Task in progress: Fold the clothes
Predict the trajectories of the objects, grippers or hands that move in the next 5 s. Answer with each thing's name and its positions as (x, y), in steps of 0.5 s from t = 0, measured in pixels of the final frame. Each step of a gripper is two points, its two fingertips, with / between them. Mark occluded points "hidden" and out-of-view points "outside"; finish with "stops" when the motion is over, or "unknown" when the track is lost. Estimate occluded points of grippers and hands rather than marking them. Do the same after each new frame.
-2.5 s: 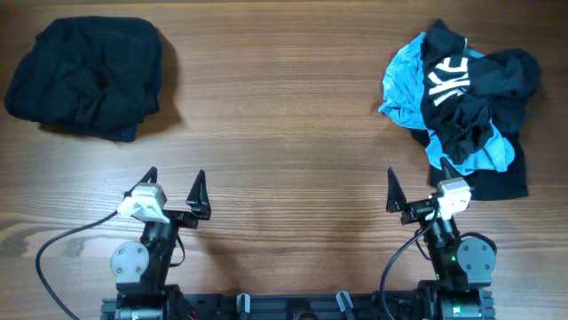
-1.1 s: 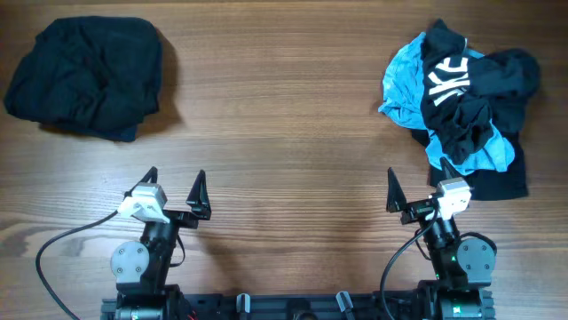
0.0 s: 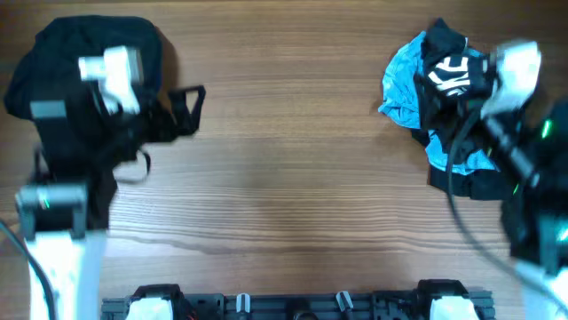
black t-shirt with white print: (472, 89) (472, 89) (471, 90) (470, 91) (436, 74) (364, 72) (303, 82) (302, 82) (298, 80) (284, 75) (260, 79)
robot's left gripper: (156, 96)/(203, 95) (169, 70)/(211, 61) (184, 74)/(224, 65) (199, 76)/(234, 70) (214, 59)/(215, 59) (190, 48)/(196, 48) (204, 70)/(212, 71) (260, 93)/(285, 110) (231, 57)/(258, 68) (210, 33)/(210, 33) (163, 19)/(163, 19)
robot's right gripper: (415, 79)/(475, 61) (403, 54)/(455, 43) (452, 89)/(491, 112) (459, 112)/(460, 112) (400, 35)/(400, 35) (344, 6)/(344, 5) outside outside outside outside (317, 9)/(356, 4)

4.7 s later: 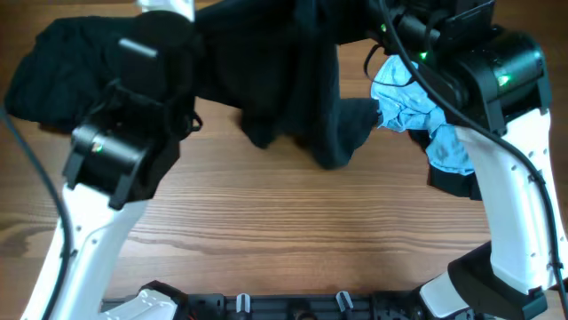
black t-shirt with white print: (280, 73) (250, 83) (220, 92) (191, 102) (191, 102) (187, 102) (195, 100) (225, 98) (230, 120) (227, 148) (253, 108)
robot's left gripper: (176, 22)/(176, 22) (159, 15)/(159, 15) outside outside outside outside outside (92, 31)/(92, 31) (55, 91)/(55, 91) (84, 82)/(84, 82) (149, 21)/(152, 19)
robot's right gripper: outside (319, 37)/(367, 31) (307, 107)/(346, 102) (281, 161)/(312, 145) (260, 166)/(285, 145) (254, 154)/(268, 141) (281, 117)/(281, 117) (341, 50)/(341, 49) (384, 81)/(385, 81) (378, 76)/(378, 76) (353, 41)/(354, 41)

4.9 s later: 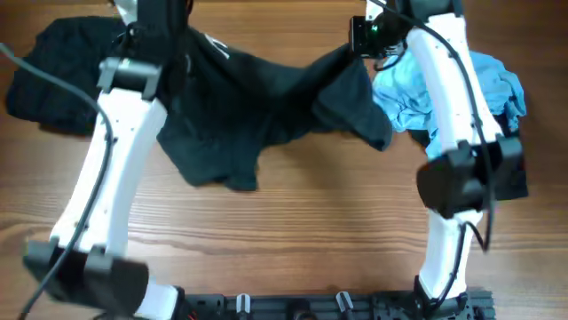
black t-shirt with white print: (253, 108) (253, 105) (253, 105) (253, 105) (253, 105) (245, 101) (239, 101) (238, 102) (238, 102) (253, 60) (256, 89)
robot's left gripper: (148, 24)/(148, 24) (137, 44)/(182, 24) (178, 84)/(208, 74) (195, 77)/(230, 74) (211, 83)/(211, 83) (172, 11)/(172, 11) (170, 16)/(170, 16) (171, 19)/(171, 19) (171, 18)/(171, 18) (130, 2)/(130, 2) (23, 43)/(23, 43)
robot's right gripper: (355, 49)/(355, 49) (341, 50)/(381, 50) (328, 80)/(366, 76) (318, 82)/(355, 77) (318, 80)/(354, 75) (318, 80)/(353, 72) (280, 80)/(312, 65) (265, 94)/(289, 82) (291, 86)/(291, 86) outside (470, 35)/(471, 34)

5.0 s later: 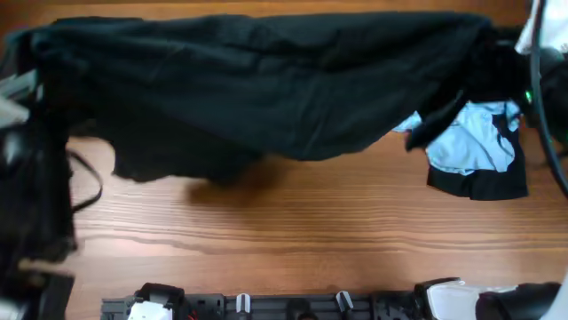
black t-shirt with white print: (256, 89) (256, 108) (270, 109) (266, 117) stops
robot's left gripper: (23, 43)/(23, 43) (43, 66)/(43, 66) (155, 34)/(155, 34) (176, 29)/(176, 29) (173, 22)/(173, 22) (172, 22)/(172, 22) stops
robot's right gripper: (470, 35)/(471, 34) (460, 61)/(461, 61) (409, 54)/(409, 54) (375, 69)/(406, 78) (327, 118)/(352, 119) (326, 141)/(349, 142) (333, 137)/(342, 138) (327, 128)/(352, 131) (326, 127)/(343, 129) (331, 135)/(346, 137) (335, 135)/(341, 136)

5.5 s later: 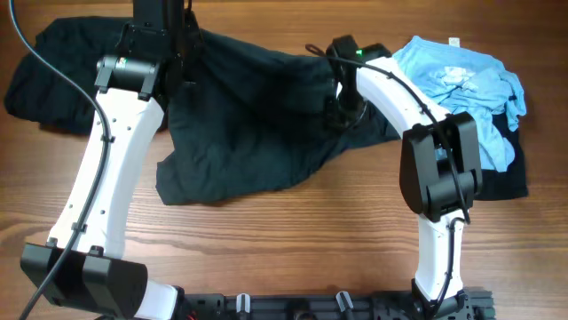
black t-shirt with white print: (264, 116) (264, 116) (264, 116) (264, 116) (264, 116) (264, 116) (264, 116) (264, 118) (257, 110) (284, 78) (248, 78)
robot's left gripper: (173, 27)/(173, 27) (173, 27)/(173, 27) (173, 28)/(173, 28) (173, 29)/(173, 29) (173, 30)/(173, 30) (173, 30)/(173, 30) (173, 31)/(173, 31) (173, 32)/(173, 32) (173, 32)/(173, 32) (163, 14)/(163, 14) (125, 1)/(125, 1)
robot's right gripper: (338, 132)/(338, 132) (359, 74)/(359, 74) (321, 118)/(352, 113) (317, 123)/(338, 112) (326, 127)/(330, 124) (324, 133)/(350, 120) (327, 134)/(342, 127) (337, 136)/(337, 136) (338, 79)/(338, 79) (382, 26)/(383, 26) outside

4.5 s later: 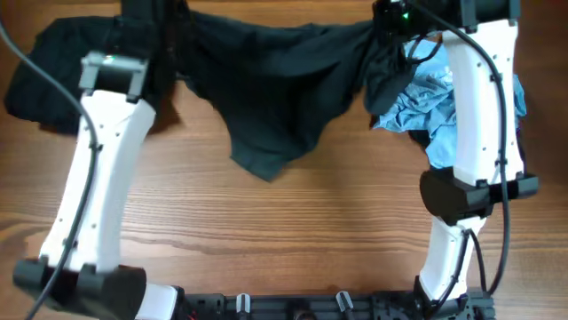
black t-shirt with white print: (284, 78) (248, 78) (201, 114) (201, 106) (195, 98) (193, 98) (193, 95) (191, 87) (188, 82) stops
robot's left gripper: (163, 14)/(163, 14) (125, 1)/(125, 1) (124, 1)/(124, 1) outside outside outside outside outside outside outside outside
robot's right gripper: (382, 26)/(383, 26) outside (394, 34)/(406, 31) (288, 92)/(302, 81) (164, 100)/(195, 77) (154, 69)/(174, 58) (187, 61)/(201, 56) (205, 67)/(218, 63) (221, 76)/(230, 72) (248, 63)/(248, 63) (259, 46)/(259, 46)

